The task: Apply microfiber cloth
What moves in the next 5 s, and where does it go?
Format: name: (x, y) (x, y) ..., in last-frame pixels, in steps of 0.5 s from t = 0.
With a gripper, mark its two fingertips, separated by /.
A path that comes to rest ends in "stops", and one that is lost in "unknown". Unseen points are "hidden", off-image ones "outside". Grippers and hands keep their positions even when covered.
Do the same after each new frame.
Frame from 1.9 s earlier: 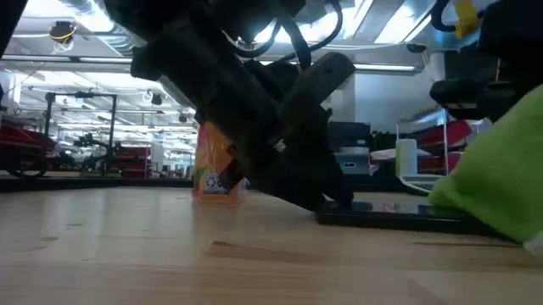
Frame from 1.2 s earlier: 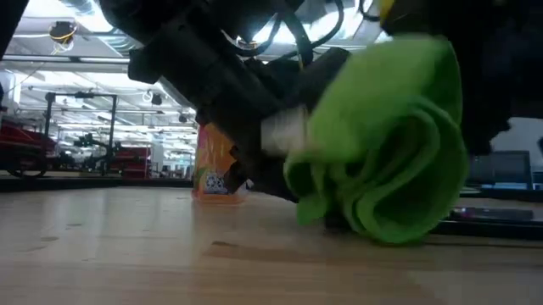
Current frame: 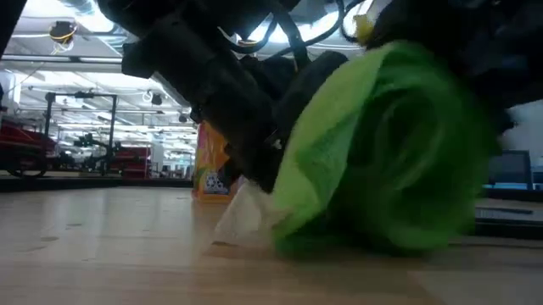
black smartphone: (442, 220) (442, 219) hidden hidden hidden (442, 217) (459, 216) (477, 215) stops
green microfiber cloth: (379, 152) (382, 85) (413, 155) (413, 132) (414, 108) (414, 85) (435, 119) (456, 152) (499, 172) (526, 185) (524, 189)
right gripper: (385, 157)/(405, 169) (386, 81)/(405, 93) (416, 171)/(435, 182) (414, 143)/(433, 154) (412, 114)/(431, 125) (411, 86)/(428, 97) (436, 120)/(455, 129) (461, 154)/(482, 161) outside outside outside

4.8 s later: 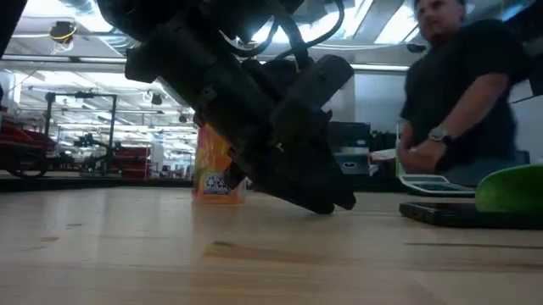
black smartphone: (478, 215) (478, 215) (478, 215) (475, 215) (462, 210) (458, 177) (455, 145) (440, 101) (386, 14) (367, 12) (363, 7)
green microfiber cloth: (524, 189) (524, 189) (524, 190) (522, 193) (514, 193) (506, 191) (499, 189) (493, 188) stops
left gripper: (330, 213)/(352, 208) (334, 213)/(356, 207) (339, 213)/(361, 206) (347, 213)/(369, 204) (368, 212)/(388, 199) (380, 204)/(386, 175) (392, 197)/(384, 152) (402, 191)/(382, 133) outside (353, 2)/(336, 0) (360, 6)/(345, 0)
right gripper: outside outside outside outside outside outside outside (465, 99)/(473, 75) (395, 12)/(405, 0) (377, 8)/(387, 0) (375, 5)/(385, 0)

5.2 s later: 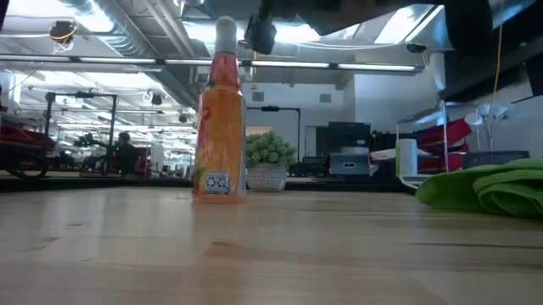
black smartphone: (361, 5) (344, 1) (310, 17) (277, 33) (151, 27) (111, 36) (146, 45) (177, 67) (202, 86) (208, 75) (215, 66)
left gripper: (361, 8)/(347, 0) (370, 3)/(358, 0) (324, 4)/(314, 0) (278, 4)/(271, 0) outside (121, 7)/(110, 0) (154, 36)/(161, 21) (181, 60)/(188, 43) (204, 78)/(210, 59) (209, 62)/(213, 47) (215, 48)/(216, 39)
right gripper: (374, 3)/(384, 0) (373, 3)/(384, 0) outside outside (343, 90)/(369, 40) (272, 60)/(282, 31) (240, 72)/(244, 47) (238, 68)/(237, 46) (233, 64)/(225, 46) (227, 58)/(214, 42) (224, 53)/(210, 39)

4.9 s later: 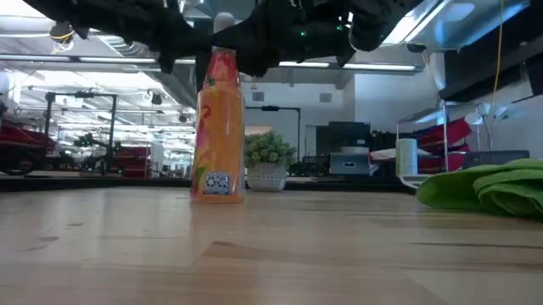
black smartphone: (214, 64) (219, 75) (215, 66) (175, 75) (102, 105) (113, 124) (223, 143) (333, 137) (349, 83) hidden hidden
green microfiber cloth: (493, 188) (493, 188) (493, 188) (493, 188) (493, 188) (494, 188) (473, 151) (420, 59) (384, 70) (419, 54) (398, 36)
orange spray bottle: (219, 122) (219, 122) (223, 122) (230, 123) stops
left gripper: (215, 47)/(216, 37) (217, 56)/(218, 47) (212, 52)/(212, 43) (177, 65)/(173, 54) (122, 85)/(115, 78) (141, 92)/(134, 88) (241, 106)/(236, 91) (325, 106)/(330, 91) (332, 63)/(336, 45) (341, 19)/(344, 8) (341, 36)/(345, 23)
right gripper: (224, 53)/(210, 39) (223, 53)/(210, 41) (230, 55)/(220, 42) (287, 70)/(285, 47) (407, 115)/(431, 90) (496, 162)/(541, 158) (483, 140)/(509, 139) (412, 55)/(425, 41) (367, 79)/(375, 62) (399, 61)/(407, 43) (378, 38)/(387, 22)

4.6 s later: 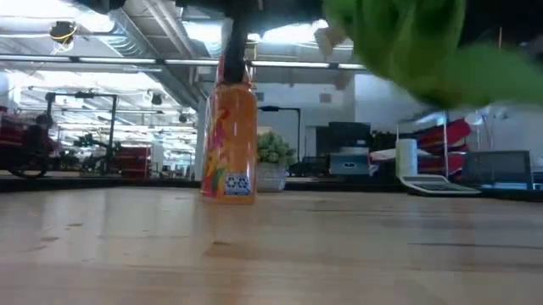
black smartphone: hidden hidden (356, 88) (361, 70) (367, 62) (361, 67) (354, 69) hidden (347, 82) (354, 64) (359, 53)
green microfiber cloth: (428, 48) (391, 33) (367, 32) (366, 43) (349, 22) (366, 17) (380, 30) (388, 65) (371, 50) (407, 79) (443, 101)
left gripper: (343, 10)/(346, 0) (341, 42)/(345, 28) (339, 66)/(343, 49) (341, 48)/(345, 31) (340, 40)/(345, 25) (332, 46)/(336, 34) (328, 51)/(331, 39) (331, 49)/(334, 36) (326, 58)/(331, 44) (328, 49)/(333, 38) (332, 39)/(338, 30)
right gripper: (407, 54)/(416, 36) (370, 34)/(379, 19) (345, 29)/(354, 14) (350, 38)/(359, 23) (343, 17)/(354, 6) (350, 14)/(361, 3) (352, 29)/(361, 14) (369, 74)/(376, 57) (354, 56)/(362, 39) (396, 84)/(403, 66) (441, 107)/(447, 88)

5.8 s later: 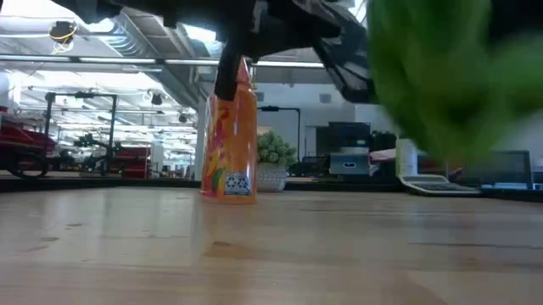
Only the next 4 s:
black smartphone: (361, 54) (362, 55) (361, 62) (365, 50) (365, 59) (364, 50) (366, 47) (369, 46) (371, 44)
green microfiber cloth: (450, 68) (393, 22) (409, 75) (403, 26) (409, 72) (395, 15) (426, 51) (468, 110) (509, 169)
left gripper: (333, 40)/(340, 30) (335, 36)/(341, 25) (337, 42)/(343, 32) (338, 33)/(344, 22) (338, 42)/(344, 31) (338, 32)/(344, 21) (339, 27)/(345, 16) (340, 22)/(347, 11) (342, 17)/(349, 6)
right gripper: (454, 69)/(462, 50) outside (393, 86)/(400, 70) (384, 22)/(395, 14) (394, 89)/(401, 71) outside outside outside outside

